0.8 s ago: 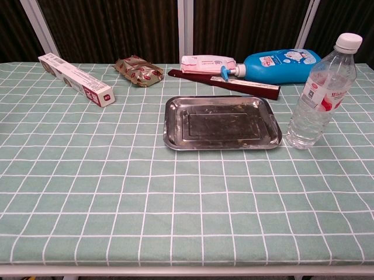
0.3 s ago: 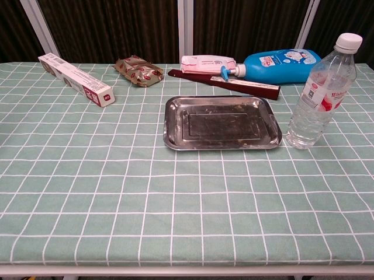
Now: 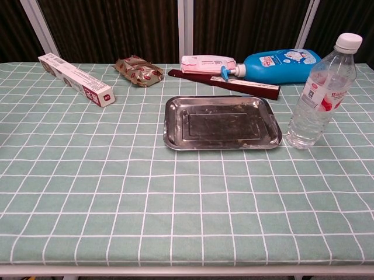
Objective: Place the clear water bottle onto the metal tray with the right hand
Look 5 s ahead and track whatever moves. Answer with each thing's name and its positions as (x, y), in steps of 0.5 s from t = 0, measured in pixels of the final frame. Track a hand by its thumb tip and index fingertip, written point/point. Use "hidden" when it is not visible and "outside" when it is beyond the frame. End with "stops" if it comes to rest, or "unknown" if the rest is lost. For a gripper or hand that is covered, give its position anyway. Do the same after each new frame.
clear water bottle: (323, 94) (323, 94) (323, 94) (322, 94) (320, 94) (321, 92) (343, 74) (359, 56) (358, 43) (341, 42) (326, 43)
right robot hand: outside outside outside (303, 111)/(319, 63) (292, 110)/(302, 73) (292, 106)/(299, 85) (315, 84)/(321, 66) (332, 63)/(337, 50) (334, 48)/(338, 38) (313, 48)/(319, 36) (294, 51)/(301, 36)

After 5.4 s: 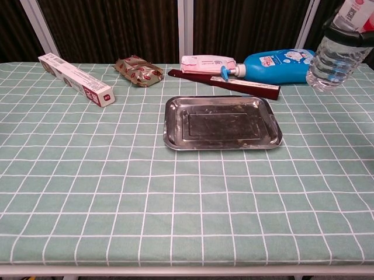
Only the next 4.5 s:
clear water bottle: (352, 24) (347, 64) (333, 35) (327, 44) (309, 44) (263, 51) (233, 74) (231, 83) (234, 85) (235, 85)
right robot hand: (324, 31)/(331, 17) (317, 73)/(323, 58) (303, 42)/(309, 27) (296, 52)/(303, 36) (277, 52)/(284, 37) (235, 62)/(242, 49) (209, 88)/(216, 74) (210, 99)/(219, 75) (217, 106)/(228, 65) (302, 103)/(295, 42)

